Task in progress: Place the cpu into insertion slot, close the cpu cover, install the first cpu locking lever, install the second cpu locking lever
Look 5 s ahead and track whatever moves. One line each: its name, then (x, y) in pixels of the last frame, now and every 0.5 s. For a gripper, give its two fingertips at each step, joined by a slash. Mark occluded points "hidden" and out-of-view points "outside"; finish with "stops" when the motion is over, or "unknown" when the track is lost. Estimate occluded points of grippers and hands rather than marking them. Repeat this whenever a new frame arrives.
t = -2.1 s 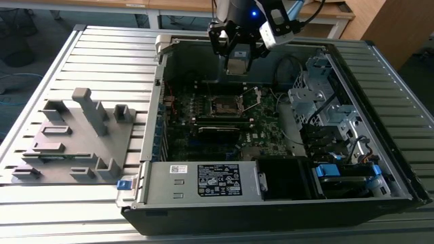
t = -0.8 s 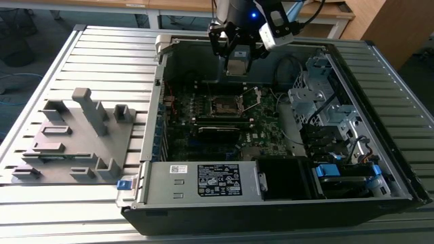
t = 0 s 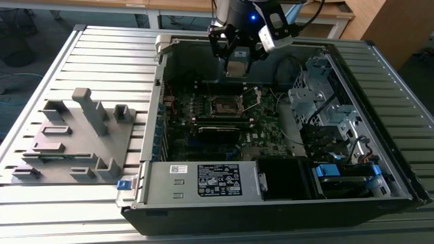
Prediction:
square silver CPU: (236, 69) (236, 70) (235, 70) (235, 72) (235, 73) (235, 74) (235, 75) stops
gripper: (245, 71)/(227, 71) (245, 72)/(227, 71) (245, 72)/(227, 72) (245, 73)/(226, 73) (244, 75)/(226, 74) (244, 76)/(226, 75) (244, 77)/(226, 76) stops

